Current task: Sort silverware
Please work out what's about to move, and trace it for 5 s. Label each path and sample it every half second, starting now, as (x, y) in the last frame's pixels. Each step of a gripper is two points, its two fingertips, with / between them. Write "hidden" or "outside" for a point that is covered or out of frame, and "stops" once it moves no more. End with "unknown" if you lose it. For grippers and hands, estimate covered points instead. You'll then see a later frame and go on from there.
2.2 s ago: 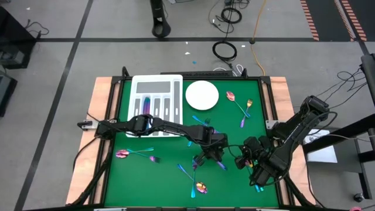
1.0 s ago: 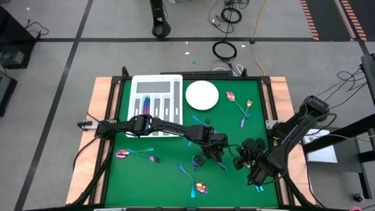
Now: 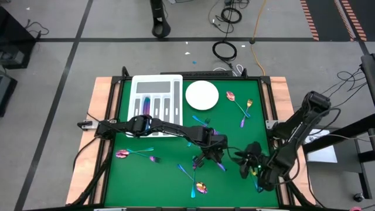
robot's right gripper: (232, 158)/(235, 154) (235, 170)/(238, 166) (226, 173)/(228, 169) (219, 173)/(222, 168) (219, 173)/(222, 168) (220, 172)/(222, 167) (219, 170)/(223, 166) (220, 167)/(223, 162) (217, 163)/(220, 159) (218, 161)/(219, 159) (218, 160)/(219, 160)

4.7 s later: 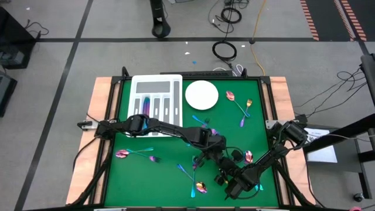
iridescent knife: hidden hidden hidden hidden hidden hidden hidden (214, 155) (198, 144) (179, 127) (161, 110)
robot's left gripper: (214, 155)/(213, 157) (214, 156)/(212, 158) (216, 155)/(210, 161) (215, 154)/(209, 160) (215, 155)/(211, 159) (213, 156)/(212, 157) (214, 156)/(213, 157) (212, 151)/(211, 152) (185, 140)/(184, 141) (172, 138)/(171, 139) (150, 111)/(150, 113)
robot's right gripper: (218, 160)/(219, 160) (218, 160)/(219, 160) (219, 160)/(219, 160) (218, 160)/(219, 159) (216, 159)/(217, 158) (216, 158)/(216, 157) (218, 159)/(220, 156) (224, 158)/(227, 152) stops

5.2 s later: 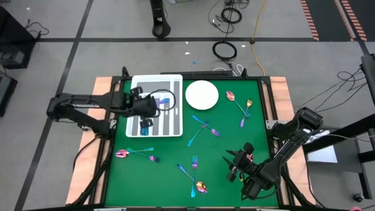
iridescent knife: (154, 104) (142, 119) (142, 120) (143, 117) stops
robot's left gripper: (150, 105)/(150, 107) (140, 114)/(139, 115) (140, 114)/(138, 114) (143, 116)/(141, 117) (145, 113)/(143, 113) (139, 115)/(137, 115) (141, 116)/(140, 116) (148, 113)/(143, 114) (149, 106)/(143, 108) (164, 107)/(162, 113) (175, 125)/(174, 131)
robot's right gripper: (223, 156)/(226, 151) (223, 155)/(226, 150) (222, 149)/(226, 144) (223, 137)/(227, 133) (223, 126)/(227, 122) (223, 124)/(227, 120) (223, 124)/(227, 120) (223, 125)/(227, 121) (223, 126)/(227, 122) (224, 129)/(227, 125) (223, 140)/(226, 135)

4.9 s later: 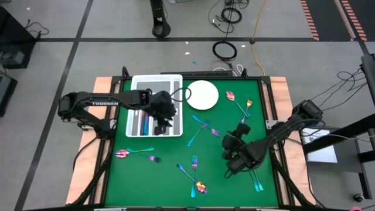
robot's left gripper: (172, 121)/(171, 127) (179, 143)/(178, 149) (184, 161)/(181, 168) (197, 166)/(194, 173) (200, 172)/(198, 179) (193, 172)/(190, 178) (197, 175)/(194, 181) (195, 173)/(191, 179) (193, 172)/(191, 177) (193, 174)/(192, 175) (195, 177)/(195, 177)
robot's right gripper: (224, 136)/(227, 131) (223, 153)/(226, 148) (217, 154)/(219, 149) (212, 148)/(214, 142) (228, 148)/(230, 142) stops

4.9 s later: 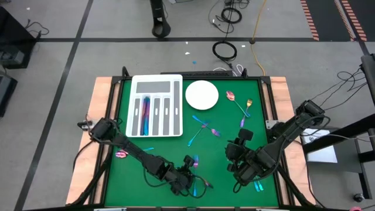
iridescent spoon: (196, 177) (195, 166) (195, 159) (196, 156) (196, 149) (197, 150) (196, 150) (195, 149) (190, 141) (169, 118) (152, 109)
robot's left gripper: (195, 176)/(195, 176) (196, 174)/(196, 174) (194, 159)/(194, 159) (195, 159)/(195, 159) (196, 152)/(196, 152) (197, 152)/(197, 152) (197, 150)/(197, 150) (197, 150)/(197, 150) (193, 144)/(193, 144) (169, 118)/(170, 118) (152, 110)/(152, 110)
robot's right gripper: (226, 147)/(228, 141) (225, 148)/(227, 142) (217, 152)/(220, 146) (210, 151)/(212, 146) (203, 143)/(203, 143) (198, 143)/(198, 143) (196, 144)/(196, 144) (195, 144)/(195, 144) (201, 143)/(201, 143) stops

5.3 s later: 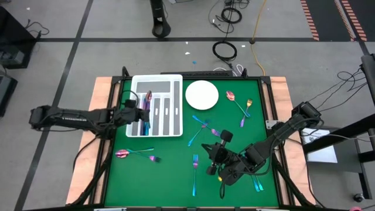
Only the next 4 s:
iridescent spoon: (149, 110) (152, 112) (155, 114) stops
robot's left gripper: (150, 110)/(150, 110) (153, 113)/(153, 113) (156, 116)/(156, 116) (158, 115)/(159, 114) (159, 113)/(161, 113) (163, 108)/(165, 109) (164, 123)/(165, 125) (155, 137)/(155, 140) (150, 154)/(150, 157)
robot's right gripper: (202, 144)/(202, 144) (202, 144)/(202, 144) (202, 144)/(202, 144) (202, 144)/(202, 144) (202, 144)/(202, 144) (202, 145)/(202, 145) (203, 144)/(203, 144) (203, 152)/(203, 152) (199, 148)/(199, 148)

